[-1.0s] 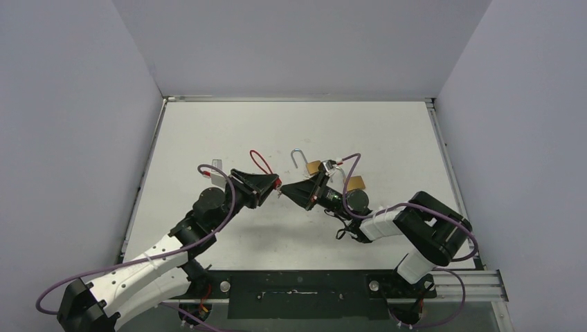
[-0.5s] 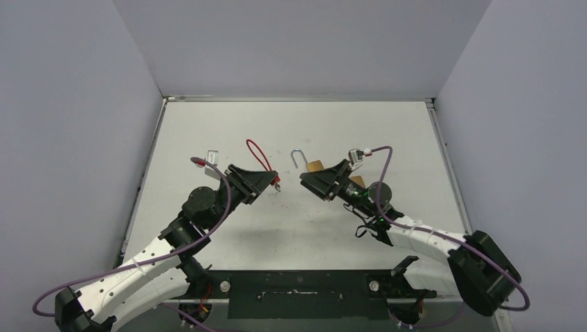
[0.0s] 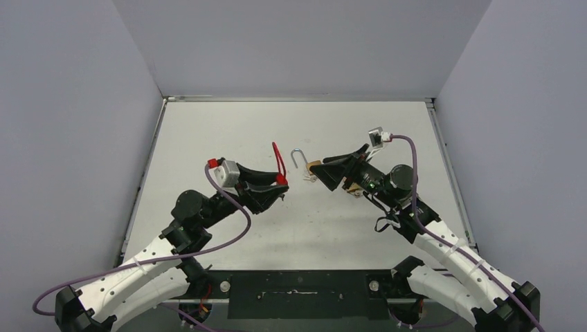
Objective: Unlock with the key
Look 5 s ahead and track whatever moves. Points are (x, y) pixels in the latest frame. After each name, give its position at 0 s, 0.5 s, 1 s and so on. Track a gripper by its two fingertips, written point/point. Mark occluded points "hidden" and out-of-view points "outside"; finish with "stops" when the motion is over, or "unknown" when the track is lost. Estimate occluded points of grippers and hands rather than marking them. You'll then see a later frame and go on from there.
red cable padlock with key: (280, 168) (288, 184) (288, 178) (285, 161) (288, 163) (289, 174) (289, 175) (275, 166) (266, 173) stops
robot's left gripper: (282, 175)/(287, 183) (292, 190)/(294, 202) (286, 176)/(290, 187) (285, 170)/(290, 179) (287, 177)/(292, 186) (280, 183)/(286, 191) (269, 200)/(275, 205) (262, 192)/(271, 192) (258, 196)/(267, 195) (248, 182)/(275, 179) (208, 165)/(239, 162)
robot's right gripper: (311, 167)/(323, 159) (300, 185)/(306, 166) (296, 187)/(302, 168) (282, 173)/(287, 162) (286, 158)/(287, 156) (296, 150)/(308, 142) (339, 134)/(364, 131) (338, 141)/(362, 143) (332, 154)/(354, 158) (339, 161)/(364, 166) (402, 165)/(432, 179)

